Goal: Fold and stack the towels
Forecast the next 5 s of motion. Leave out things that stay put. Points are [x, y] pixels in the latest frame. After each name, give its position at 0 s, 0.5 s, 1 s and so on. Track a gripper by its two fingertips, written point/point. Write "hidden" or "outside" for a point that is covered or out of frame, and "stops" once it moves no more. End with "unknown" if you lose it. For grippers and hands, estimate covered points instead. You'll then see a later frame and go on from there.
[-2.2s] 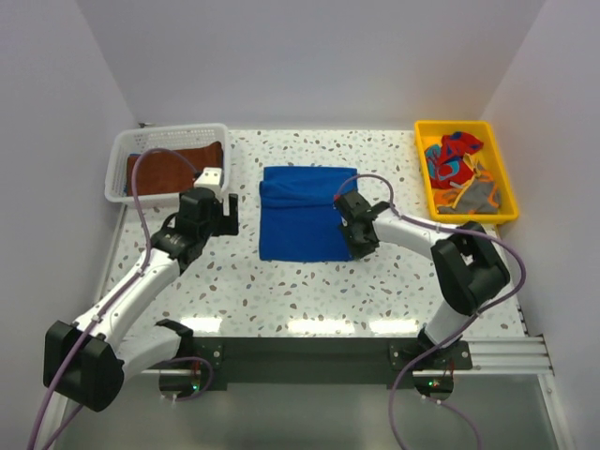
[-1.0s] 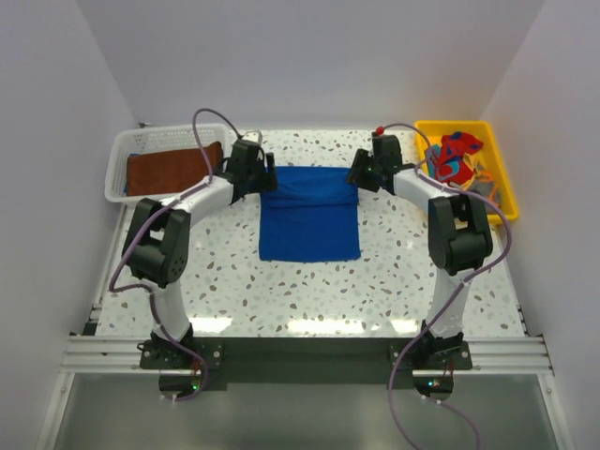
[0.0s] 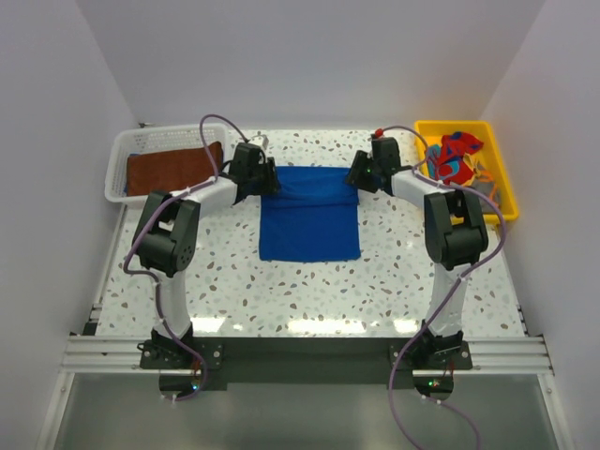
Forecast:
blue towel: [309, 213] [309, 213] [309, 213] [309, 211] [310, 195] [310, 189] [310, 202] [309, 207] [309, 211] [309, 216] [308, 219]
robot's left gripper: [269, 188]/[280, 187] [273, 189]/[275, 189] [272, 190]/[273, 190] [266, 169]/[266, 169] [264, 99]/[265, 99] [267, 116]/[267, 116] [259, 171]/[259, 171] [253, 188]/[254, 188] [257, 214]/[257, 214] [256, 256]/[256, 256] [258, 260]/[258, 260]
robot's right gripper: [344, 182]/[355, 185] [345, 183]/[354, 185] [348, 184]/[348, 184] [351, 165]/[351, 165] [362, 92]/[362, 92] [356, 118]/[356, 118] [364, 156]/[364, 156] [365, 187]/[365, 187] [363, 205]/[363, 205] [361, 246]/[361, 246] [362, 245]/[362, 245]

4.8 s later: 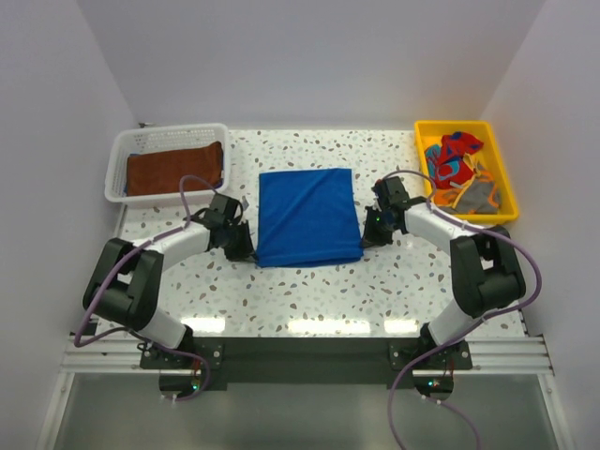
blue towel: [308, 219] [308, 219] [309, 221] [309, 223] [309, 223] [309, 223] [305, 250] [305, 265] stops
robot's left gripper: [257, 259]/[257, 259] [257, 260]/[257, 260] [255, 261]/[255, 261] [249, 265]/[260, 263] [255, 226]/[261, 225] [268, 221]/[268, 221] [259, 243]/[259, 243] [239, 232]/[263, 230] [243, 212]/[263, 216] [246, 205]/[264, 210] [248, 209]/[265, 216]
robot's right gripper: [361, 246]/[361, 246] [362, 246]/[362, 246] [363, 253]/[363, 253] [360, 255]/[367, 256] [349, 244]/[355, 244] [340, 255]/[344, 255] [341, 282]/[347, 281] [337, 243]/[346, 240] [340, 209]/[352, 207] [335, 204]/[346, 201] [337, 207]/[345, 205]

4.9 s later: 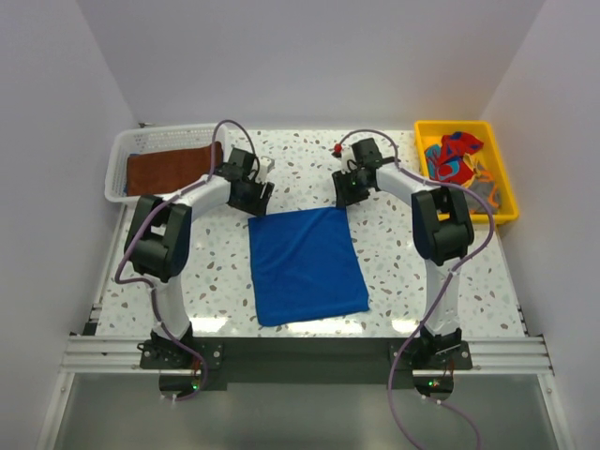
blue towel: [306, 267] [306, 267] [306, 267] [306, 267] [306, 267] [305, 266] [304, 259] [306, 219] [310, 184] [313, 217] [316, 226]
robot's left gripper: [248, 209]/[265, 215] [248, 210]/[265, 217] [248, 212]/[264, 218] [250, 215]/[262, 220] [247, 221]/[258, 225] [248, 219]/[259, 223] [252, 218]/[252, 218] [247, 171]/[247, 171] [235, 157]/[235, 157] [251, 167]/[251, 167] [263, 180]/[263, 180]
robot's right gripper: [337, 207]/[345, 204] [336, 208]/[344, 205] [339, 209]/[343, 208] [341, 210]/[341, 210] [341, 210]/[341, 210] [341, 210]/[341, 210] [342, 209]/[342, 209] [356, 158]/[356, 158] [383, 152]/[383, 152] [376, 156]/[376, 156] [355, 172]/[355, 172]

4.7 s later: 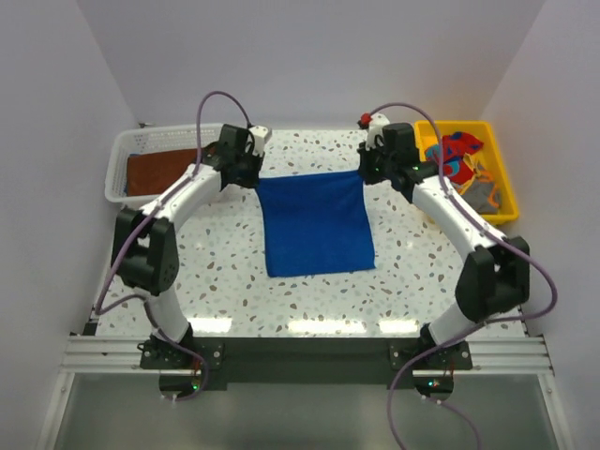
blue towel: [315, 224] [316, 227] [317, 231] [318, 238] [318, 235] [315, 223] [314, 215] stops
robot's left gripper: [258, 182]/[258, 182] [262, 184]/[262, 184] [261, 208]/[261, 208] [266, 239]/[266, 239] [264, 229]/[264, 229] [259, 178]/[259, 178] [254, 166]/[271, 168] [250, 191]/[270, 189] [266, 253]/[274, 252] [274, 261]/[279, 260] [270, 265]/[276, 264]
robot's right gripper: [360, 171]/[360, 171] [356, 173]/[356, 173] [365, 192]/[365, 192] [368, 216]/[368, 216] [367, 207]/[367, 207] [350, 165]/[350, 165] [343, 155]/[356, 151] [359, 178]/[378, 177] [366, 239]/[383, 241] stops

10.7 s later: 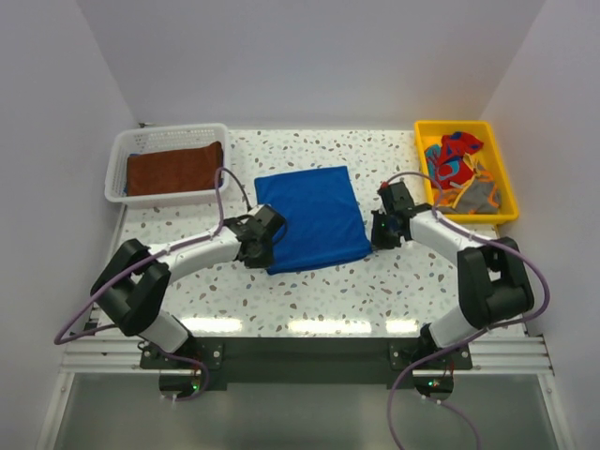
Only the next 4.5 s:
blue towel: [311, 220] [310, 220] [308, 223] [308, 223] [308, 223] [308, 229] [313, 242] stops
robot's left gripper: [265, 265]/[265, 265] [264, 239]/[264, 239] [265, 272]/[265, 272] [257, 273]/[267, 272] [261, 254]/[272, 252] [265, 274]/[267, 274] [249, 283]/[259, 281] [271, 227]/[275, 227] [263, 228]/[263, 228] [247, 216]/[272, 217]
robot's right gripper: [371, 247]/[371, 247] [363, 214]/[363, 214] [366, 254]/[366, 254] [366, 250]/[372, 250] [349, 241]/[353, 240] [351, 257]/[354, 257] [357, 281]/[363, 281] [355, 228]/[360, 228] [358, 231]/[361, 231] [359, 211]/[368, 210]

